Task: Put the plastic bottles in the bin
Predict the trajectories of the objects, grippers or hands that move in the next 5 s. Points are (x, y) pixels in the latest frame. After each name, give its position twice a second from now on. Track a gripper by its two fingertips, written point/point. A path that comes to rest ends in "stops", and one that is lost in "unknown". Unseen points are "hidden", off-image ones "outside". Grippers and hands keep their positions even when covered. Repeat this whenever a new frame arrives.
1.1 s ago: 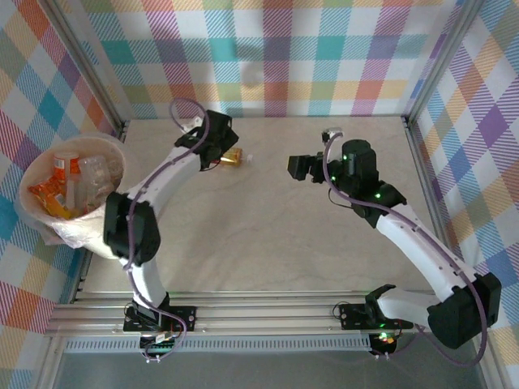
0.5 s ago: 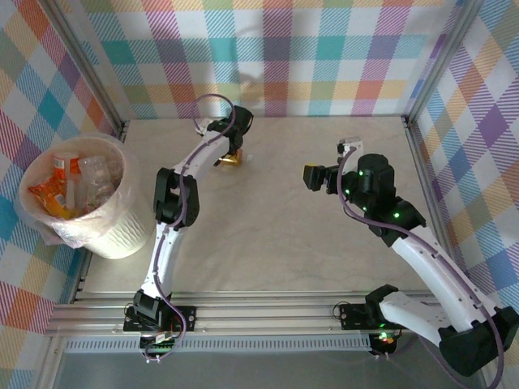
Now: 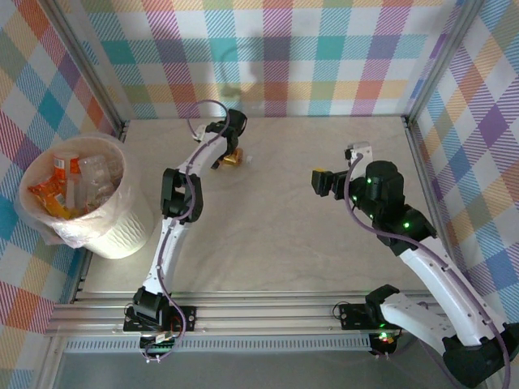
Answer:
plastic bottle with red and gold label: (222, 155) (223, 154) (222, 155) (220, 157) (209, 156) (175, 149) (98, 159) (63, 170) (59, 178) (55, 186) (53, 197)
robot's left gripper: (208, 160)/(220, 139) (213, 157)/(224, 143) (215, 155)/(226, 145) (216, 163)/(228, 154) (205, 159)/(219, 150) (164, 141)/(182, 134) (76, 137)/(99, 124) (13, 172)/(32, 155) (34, 189)/(50, 172) (40, 187)/(69, 160) (66, 166)/(91, 139)
robot's right gripper: (316, 170)/(348, 163) (318, 172)/(349, 164) (300, 186)/(325, 169) (283, 189)/(302, 172) (282, 173)/(302, 161) (276, 167)/(295, 158) (272, 162)/(291, 155) (270, 156)/(288, 148) stops

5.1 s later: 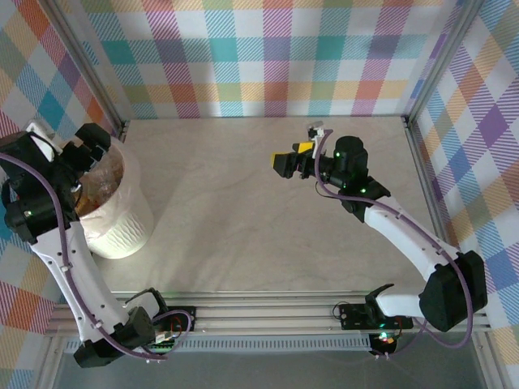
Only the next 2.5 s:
robot's left gripper: (77, 158)/(101, 132) (151, 143)/(172, 132) (194, 166)/(222, 163) (179, 186)/(208, 188) (170, 190)/(197, 190) (165, 197)/(192, 195)
robot's right gripper: (272, 155)/(292, 147) (291, 158)/(318, 153) (340, 184)/(370, 187) (340, 187)/(367, 188) stops

